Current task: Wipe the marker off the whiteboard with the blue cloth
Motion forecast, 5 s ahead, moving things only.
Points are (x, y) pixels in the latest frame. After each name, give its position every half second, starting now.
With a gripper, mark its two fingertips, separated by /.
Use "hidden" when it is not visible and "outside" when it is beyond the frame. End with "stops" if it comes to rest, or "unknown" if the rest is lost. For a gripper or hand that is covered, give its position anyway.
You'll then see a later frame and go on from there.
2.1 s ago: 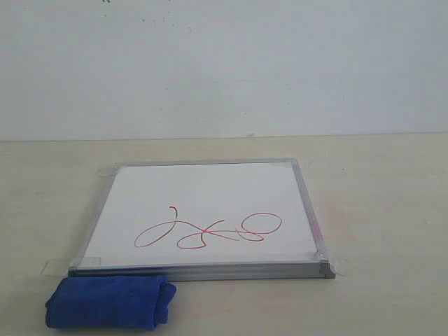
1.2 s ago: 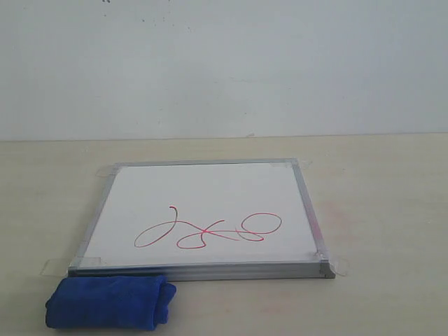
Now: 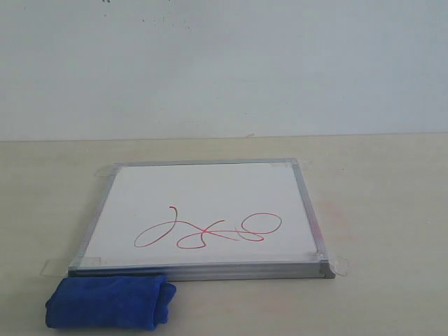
robot's right gripper: outside outside (443, 217)/(443, 217) (305, 213)/(305, 213) (161, 297)/(161, 297) (108, 264)/(108, 264) (86, 282)/(87, 280) (77, 319)/(90, 274) (82, 333)/(95, 290) (89, 312)/(91, 305) (93, 308)/(95, 302)

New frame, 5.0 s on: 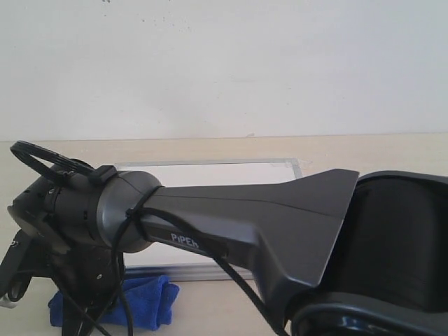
rolled blue cloth: (113, 302) (121, 302) (131, 271) (147, 221) (146, 186) (134, 195) (151, 206) (144, 216) (145, 235) (166, 228) (157, 224)
robot's right gripper: (93, 308)/(95, 302) (102, 306)/(104, 300) (100, 273)/(103, 267) (130, 216)/(133, 211) (128, 179)/(132, 176) (117, 178)/(121, 175) (138, 198)/(142, 194) (131, 207)/(135, 203) (98, 245)/(102, 241) (171, 214)/(174, 211) (110, 242)/(113, 238)

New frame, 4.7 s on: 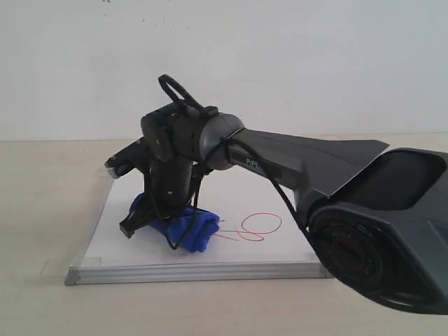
rolled blue cloth: (176, 223) (143, 225) (187, 202) (188, 203) (187, 203) (185, 202) (205, 208) (226, 215) (238, 222) (217, 233) (202, 242)
robot's right gripper: (159, 220)/(163, 217) (123, 225)/(127, 221) (166, 202)/(170, 200) (175, 198)/(179, 196) (149, 211)/(152, 207) (172, 196)/(175, 194) (161, 210)/(165, 207) (173, 231)/(177, 227) (229, 217)/(232, 214) (182, 259)/(184, 254) (176, 262)/(178, 256)

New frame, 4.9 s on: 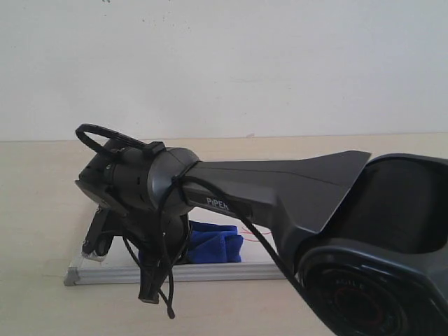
rolled blue cloth: (195, 243) (227, 239) (258, 235) (284, 230) (301, 225) (285, 232) (264, 227) (247, 224) (244, 227) (250, 224) (226, 221)
robot's right gripper: (171, 267)/(173, 261) (207, 237)/(209, 233) (274, 220)/(277, 217) (210, 260)/(213, 257) (275, 220)/(278, 217) (257, 231)/(260, 227) (251, 224)/(254, 220) (242, 209)/(245, 206) (277, 209)/(279, 205) (266, 206)/(269, 203) (215, 213)/(218, 210)

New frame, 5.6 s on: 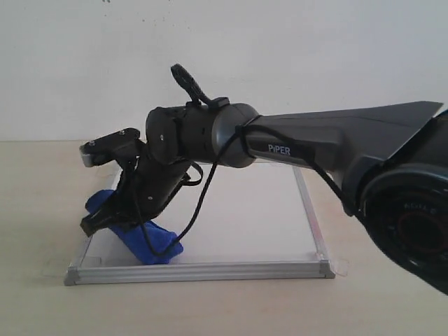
rolled blue cloth: (134, 228) (234, 216) (270, 205) (270, 210) (270, 216) (294, 182) (338, 141) (342, 160) (338, 194) (337, 213) (336, 212)
robot's right gripper: (114, 222)/(118, 220) (214, 206)/(217, 203) (250, 190)/(253, 189) (118, 196)/(123, 195) (247, 202)/(251, 199) (278, 178)/(282, 176) (315, 104)/(319, 102) (331, 143)/(336, 142) (320, 190)/(325, 190) (319, 195)/(323, 195) (316, 195)/(332, 195)

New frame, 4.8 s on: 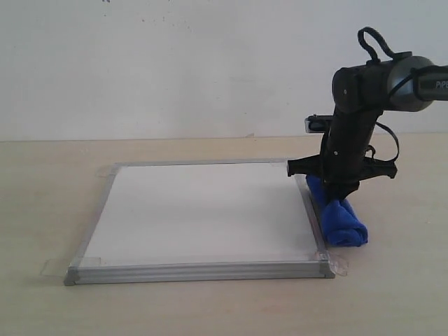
robot's right gripper: (320, 194)/(325, 194) (310, 197)/(342, 197) (328, 179)/(331, 179) (331, 198)/(331, 198) (386, 180)/(386, 180) outside outside outside outside outside outside

